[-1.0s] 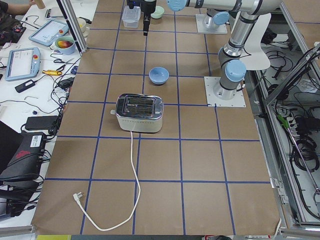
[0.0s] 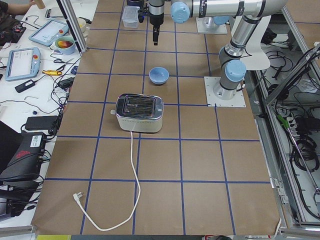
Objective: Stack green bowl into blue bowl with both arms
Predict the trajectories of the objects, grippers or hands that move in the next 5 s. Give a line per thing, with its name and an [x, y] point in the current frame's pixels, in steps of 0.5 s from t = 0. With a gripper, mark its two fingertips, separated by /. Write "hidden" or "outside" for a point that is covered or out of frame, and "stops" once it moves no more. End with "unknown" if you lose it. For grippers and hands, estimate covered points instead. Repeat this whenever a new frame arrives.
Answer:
blue bowl: [159, 76] [159, 76] [159, 76] [159, 75] [158, 72] [152, 62] [145, 53] [142, 47] stops
right gripper: [155, 45]/[155, 42] [161, 63]/[161, 60] [162, 71]/[162, 68] [161, 70]/[161, 68] [159, 66]/[159, 64] [151, 56]/[151, 55] [144, 47]/[144, 45] [139, 40]/[139, 38] [139, 40]/[139, 37] [141, 42]/[141, 40] [143, 43]/[143, 40]

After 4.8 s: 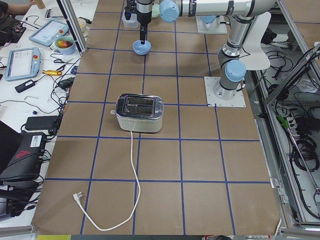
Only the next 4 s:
green bowl: [155, 10] [149, 19] [142, 28] [140, 36] [141, 42] [142, 45] stops
left gripper: [157, 7]/[157, 4] [150, 15]/[150, 13] [144, 23]/[144, 21] [142, 30]/[142, 28] [141, 35]/[141, 33] [142, 34]/[142, 31] [144, 25]/[144, 22] [145, 18]/[145, 16] [146, 16]/[146, 14]

